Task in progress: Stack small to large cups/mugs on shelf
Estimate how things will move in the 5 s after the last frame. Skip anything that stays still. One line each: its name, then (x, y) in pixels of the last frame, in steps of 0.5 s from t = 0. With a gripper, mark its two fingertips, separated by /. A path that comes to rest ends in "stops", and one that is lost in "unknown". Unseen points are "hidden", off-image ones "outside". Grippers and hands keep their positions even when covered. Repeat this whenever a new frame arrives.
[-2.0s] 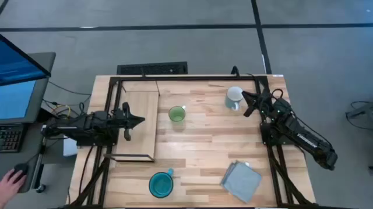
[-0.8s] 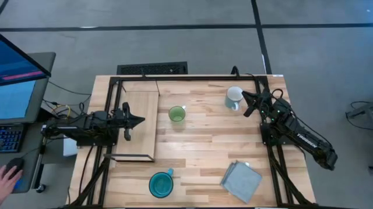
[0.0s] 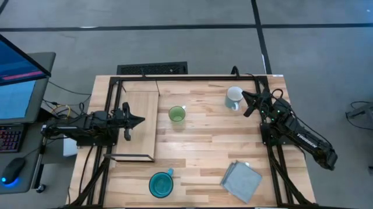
robot's left gripper: (145, 119)/(145, 119) (145, 119)/(145, 119) (145, 119)/(145, 119) (145, 119)/(145, 119) (145, 119)/(145, 119) (145, 119)/(145, 119) (144, 114)/(144, 114) (144, 112)/(144, 112) (140, 104)/(140, 104) (141, 106)/(142, 107) (139, 102)/(141, 106)

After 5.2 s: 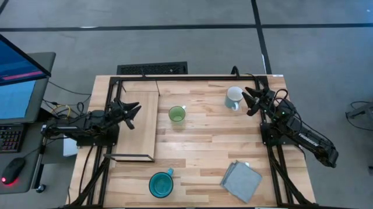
robot's right gripper: (242, 92)/(245, 87) (243, 91)/(246, 87) (247, 89)/(250, 83) (231, 88)/(234, 81) (206, 97)/(208, 89) (193, 99)/(196, 92) (190, 106)/(192, 99) (190, 107)/(192, 100) (189, 123)/(189, 115) (191, 124)/(192, 116) (218, 105)/(225, 101)

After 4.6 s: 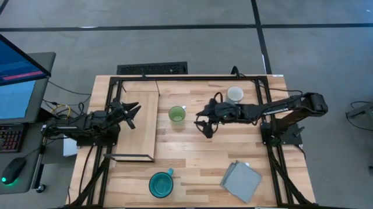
light blue mug with white interior: (234, 98) (234, 98) (234, 98) (234, 98) (234, 98) (234, 98) (234, 98) (233, 98) (229, 96) (217, 91) (199, 82)
robot's right gripper: (195, 121)/(197, 114) (223, 102)/(231, 100) (226, 104)/(234, 104) (226, 107)/(234, 107) (230, 106)/(238, 106) (230, 108)/(238, 107) (230, 109)/(238, 108) (233, 107)/(236, 107) (234, 107)/(236, 106) (223, 99)/(225, 98) (206, 89)/(208, 88)

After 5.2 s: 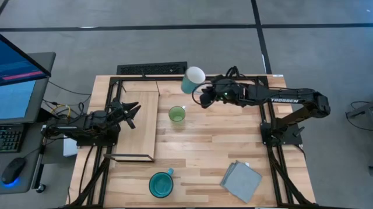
light blue mug with white interior: (193, 80) (180, 88) (156, 100) (152, 96) (149, 94) (146, 94) (145, 97) (144, 99) (140, 101) stops
robot's left gripper: (139, 103)/(141, 106) (139, 103)/(141, 106) (139, 103)/(141, 106) (144, 112)/(145, 115) (145, 124)/(145, 128) stops
robot's right gripper: (202, 89)/(203, 88) (189, 97)/(190, 95) (167, 104)/(168, 102) (162, 99)/(163, 98) (161, 94)/(162, 93) (157, 94)/(158, 92) (155, 97)/(156, 96) (152, 97)/(153, 96) (146, 98)/(146, 97) (148, 95)/(149, 94) (148, 97)/(149, 95)

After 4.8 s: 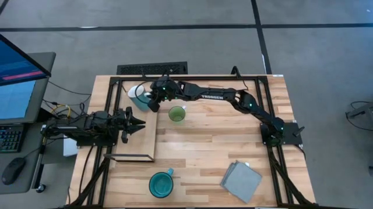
robot's right gripper: (148, 96)/(149, 95) (148, 97)/(149, 96) (150, 99)/(151, 98) stops

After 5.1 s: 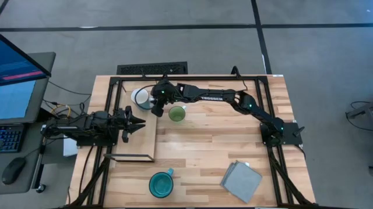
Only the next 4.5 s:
robot's right gripper: (151, 102)/(152, 98) (150, 104)/(152, 97) (158, 105)/(160, 99) (160, 94)/(163, 88) (171, 102)/(173, 96) (165, 129)/(166, 122) (158, 132)/(159, 124) (163, 121)/(166, 115) (172, 100)/(175, 94) (173, 101)/(176, 96)

